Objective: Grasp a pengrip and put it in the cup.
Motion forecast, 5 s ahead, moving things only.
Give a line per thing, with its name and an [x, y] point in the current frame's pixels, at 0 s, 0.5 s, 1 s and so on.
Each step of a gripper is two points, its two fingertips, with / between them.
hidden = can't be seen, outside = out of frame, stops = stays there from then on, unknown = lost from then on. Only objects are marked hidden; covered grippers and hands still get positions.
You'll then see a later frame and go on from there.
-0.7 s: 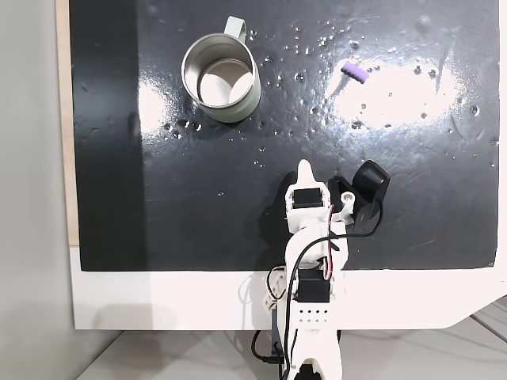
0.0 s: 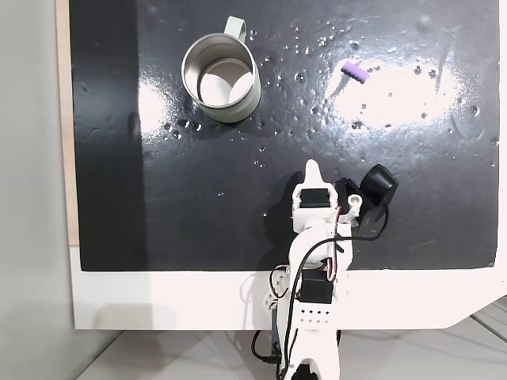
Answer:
purple pengrip: [355, 73] [355, 73] [355, 73] hidden hidden hidden [354, 75] [353, 78] [353, 74] [318, 55] [267, 47]
gripper: [313, 160]/[313, 160] [351, 137]/[352, 137] [380, 91]/[386, 93] [357, 77]/[374, 84] [340, 85]/[371, 100] [345, 85]/[374, 100] [350, 81]/[378, 95] [352, 81]/[358, 84] [354, 78]/[355, 79] [321, 48]/[323, 48] [255, 44]/[256, 45]

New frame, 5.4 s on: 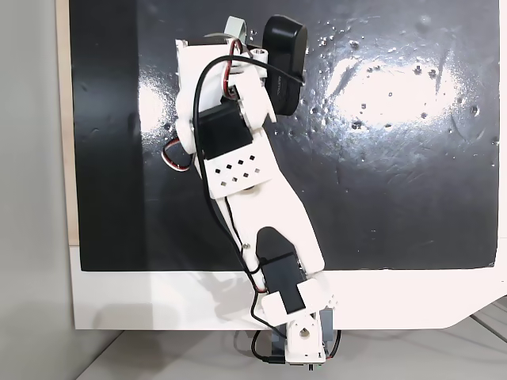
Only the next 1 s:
gripper: [198, 53]/[199, 53] [206, 51]/[216, 50] [206, 58]/[245, 57]

